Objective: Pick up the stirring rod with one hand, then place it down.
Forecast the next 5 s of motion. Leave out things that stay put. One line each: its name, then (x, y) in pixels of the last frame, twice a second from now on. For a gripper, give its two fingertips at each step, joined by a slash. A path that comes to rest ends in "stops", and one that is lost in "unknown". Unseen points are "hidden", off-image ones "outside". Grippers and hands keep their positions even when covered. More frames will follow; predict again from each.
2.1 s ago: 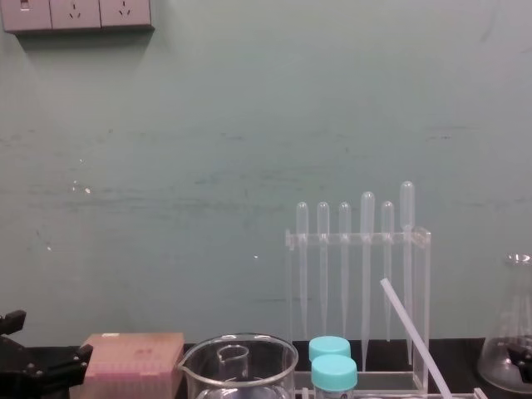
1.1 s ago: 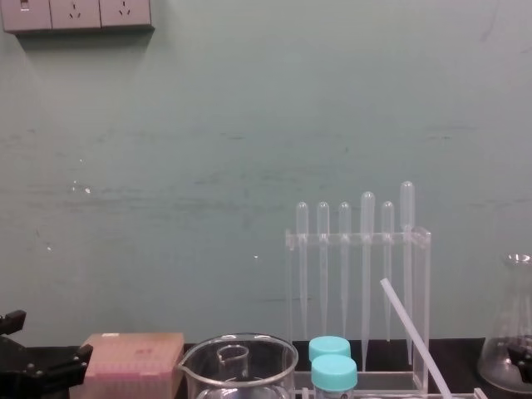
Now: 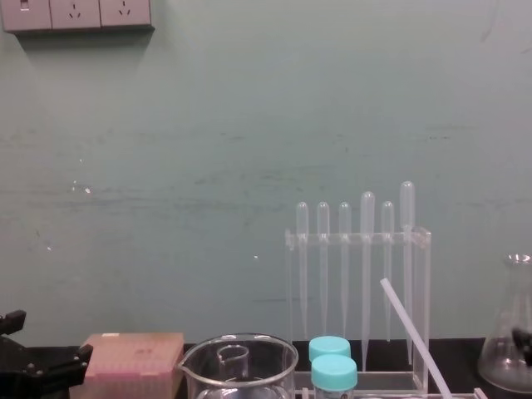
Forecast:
white plastic stirring rod: (441, 383) (441, 383) (441, 383) (441, 383) (441, 383) (441, 383) (443, 383) (446, 382) (431, 296) (445, 199) (460, 232)
right black gripper: (515, 336)/(530, 311) (476, 259)/(530, 241) (397, 307)/(441, 278) (376, 332)/(414, 318) (380, 331)/(412, 319) (383, 330)/(409, 321) (390, 330)/(407, 323) (398, 329)/(404, 325) (390, 233)/(396, 229) (416, 140)/(423, 132) (432, 172)/(439, 165)

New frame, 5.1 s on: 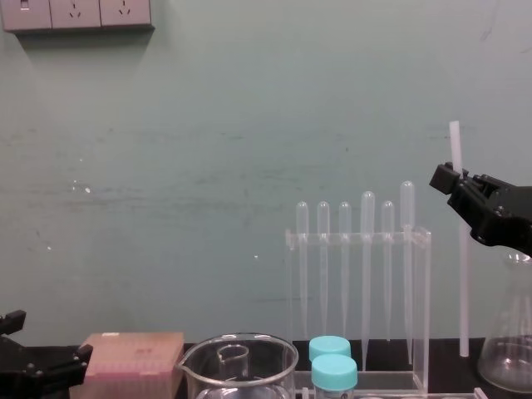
white plastic stirring rod: (463, 239) (462, 237) (462, 235) (461, 233) (461, 233) (461, 233) (461, 233) (461, 233) (462, 233) (462, 234) (461, 252)
right black gripper: (435, 179)/(442, 172) (434, 177)/(442, 170) (434, 175)/(441, 168) (433, 173)/(441, 166) (433, 173)/(441, 166) (433, 173)/(441, 166) (433, 173)/(441, 166) (433, 173)/(441, 166) (433, 173)/(441, 166) (433, 173)/(441, 166) (426, 187)/(434, 181)

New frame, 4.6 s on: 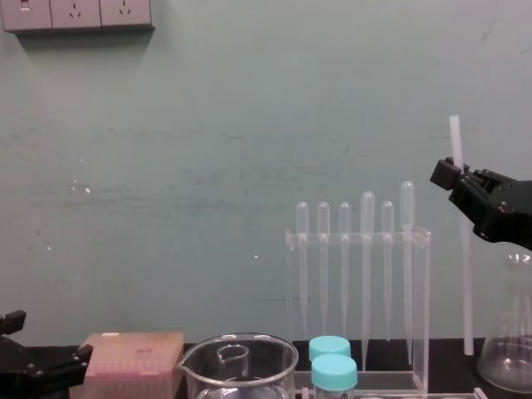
white plastic stirring rod: (465, 235) (460, 256) (456, 283) (443, 317) (435, 345) (433, 365) (437, 377) (438, 384) stops
right black gripper: (435, 175)/(443, 168) (424, 190)/(431, 184) (416, 217)/(424, 210) (402, 254)/(409, 248) (391, 284)/(398, 279) (385, 305)/(392, 300) (380, 304)/(393, 297) (371, 307)/(398, 294) (367, 291)/(405, 270) (440, 273)/(490, 256) (479, 315)/(528, 295)

